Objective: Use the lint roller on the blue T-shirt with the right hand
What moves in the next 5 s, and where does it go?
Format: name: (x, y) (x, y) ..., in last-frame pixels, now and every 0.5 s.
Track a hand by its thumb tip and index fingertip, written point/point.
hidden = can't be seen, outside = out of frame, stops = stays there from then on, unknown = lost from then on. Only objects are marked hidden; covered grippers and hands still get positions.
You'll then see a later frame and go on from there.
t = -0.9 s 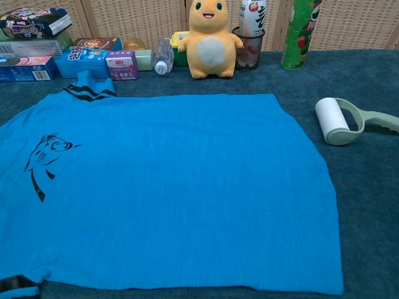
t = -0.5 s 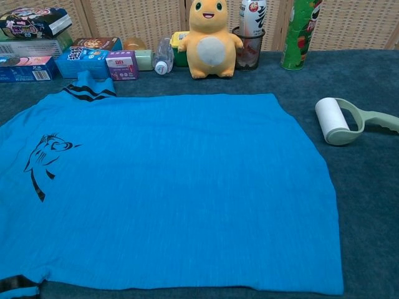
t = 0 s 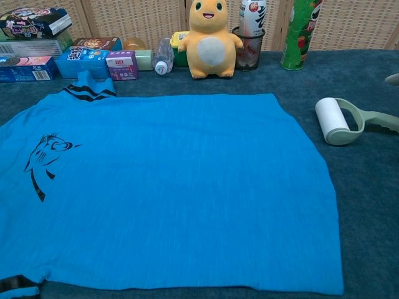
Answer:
lint roller with green handle: (354, 121) (354, 121) (353, 113) (335, 98) (268, 92) (221, 104) (224, 130) (252, 132) (281, 128) (268, 132) (230, 138)
right robot hand: (398, 131)/(385, 80) (379, 149)/(357, 102) (370, 116)/(353, 115) (355, 100)/(341, 105) (288, 88)/(277, 95) (241, 94)/(234, 105) (243, 119)/(237, 127) (274, 123)/(268, 128) (304, 119)/(296, 123) (292, 121)/(284, 126) (253, 125)/(246, 129)

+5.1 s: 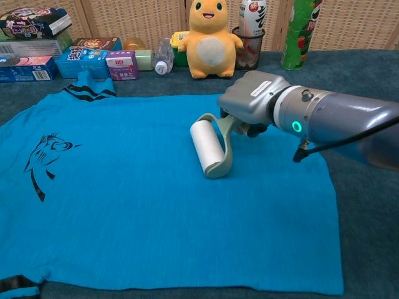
lint roller with green handle: (221, 140) (213, 151) (283, 139) (318, 134) (276, 115) (203, 145) (213, 164) (275, 142) (318, 120) (341, 97) (359, 120)
right robot hand: (244, 126)/(237, 130) (238, 140)/(229, 138) (307, 127)/(296, 125) (337, 119)/(320, 114) (295, 97)/(274, 90) (223, 127)/(208, 119) (237, 153)/(224, 146) (295, 131)/(279, 124) (336, 103)/(317, 97) (363, 83)/(347, 76) (378, 130)/(343, 87)

